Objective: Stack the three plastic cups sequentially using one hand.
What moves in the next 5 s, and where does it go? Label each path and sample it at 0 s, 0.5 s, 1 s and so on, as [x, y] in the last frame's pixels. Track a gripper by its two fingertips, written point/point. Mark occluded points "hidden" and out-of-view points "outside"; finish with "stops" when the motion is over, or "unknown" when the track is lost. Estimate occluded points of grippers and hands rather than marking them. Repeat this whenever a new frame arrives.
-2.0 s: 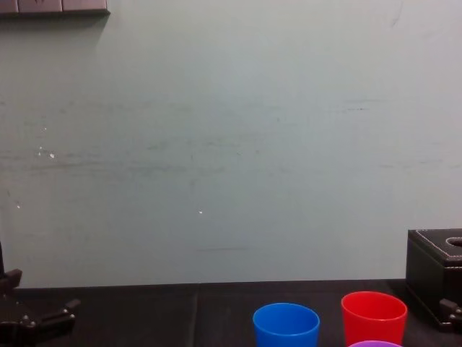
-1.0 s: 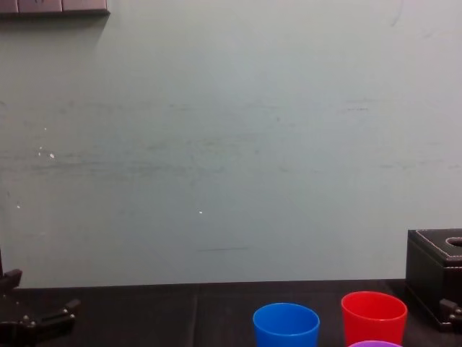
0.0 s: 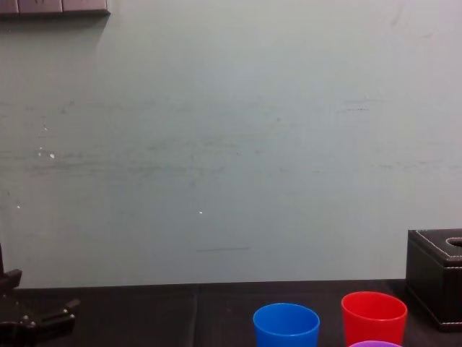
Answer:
purple plastic cup: [373, 346] [373, 346] [373, 346] [373, 346] [373, 346] [373, 346] [373, 346] [371, 346] [374, 344] [389, 321] [382, 274]
right gripper: outside outside outside outside outside [348, 346]/[399, 346] [341, 346]/[394, 346] [338, 346]/[389, 346] [343, 341]/[392, 336] [353, 305]/[406, 285] [348, 255]/[400, 239]

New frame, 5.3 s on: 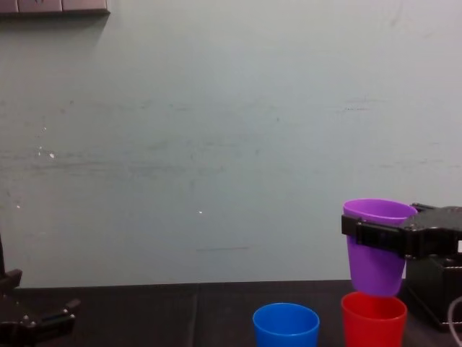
purple plastic cup: [378, 246] [375, 261] [375, 276] [374, 291] [374, 303] [373, 317] [373, 322] stops
right gripper: [344, 224]/[396, 212] [343, 239]/[392, 226] [342, 256]/[392, 241] [341, 274]/[391, 257] [341, 288]/[390, 271] [340, 291]/[387, 271] [338, 291]/[386, 270] [341, 285]/[391, 261] [328, 320]/[381, 291] [307, 346]/[362, 333] [290, 346]/[344, 339]

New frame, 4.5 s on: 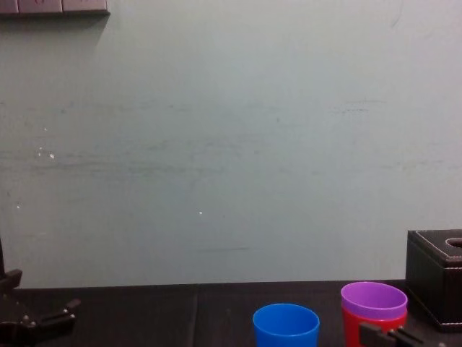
blue plastic cup: [286, 343] [286, 343] [286, 343] [285, 342] [285, 341] [284, 341] [284, 341] [284, 341] [299, 295] [313, 248] [365, 236]
right gripper: [307, 346]/[362, 333] [290, 346]/[344, 339] [275, 346]/[330, 338] [261, 346]/[315, 330] [247, 345]/[300, 321] [245, 338]/[297, 314] [245, 338]/[296, 316] [250, 336]/[294, 318] [265, 283]/[313, 266] [279, 230]/[332, 215] [331, 217]/[383, 204]

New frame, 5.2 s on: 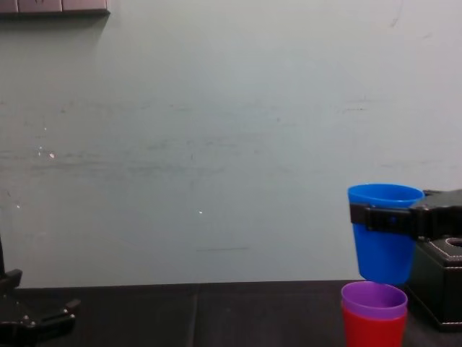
blue plastic cup: [385, 231] [385, 244] [384, 258] [381, 260] [377, 264] [376, 279] [375, 294] [375, 299] [375, 309] [375, 314] [375, 314]
right gripper: [352, 213]/[403, 200] [352, 226]/[401, 213] [351, 239]/[400, 226] [348, 241]/[397, 229] [346, 245]/[395, 233] [345, 262]/[394, 248] [344, 280]/[393, 264] [344, 286]/[393, 270] [342, 290]/[391, 271] [351, 283]/[401, 264] [402, 270]/[448, 253]

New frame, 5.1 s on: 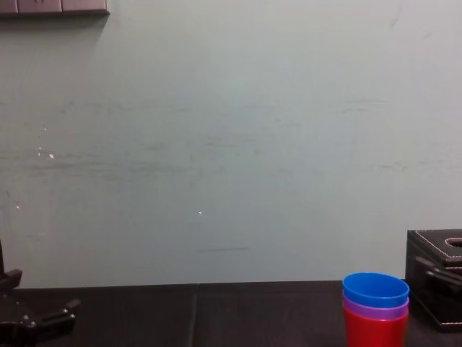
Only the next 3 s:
right gripper: [417, 267]/[461, 251] [452, 314]/[461, 293] [450, 321]/[461, 300] stops

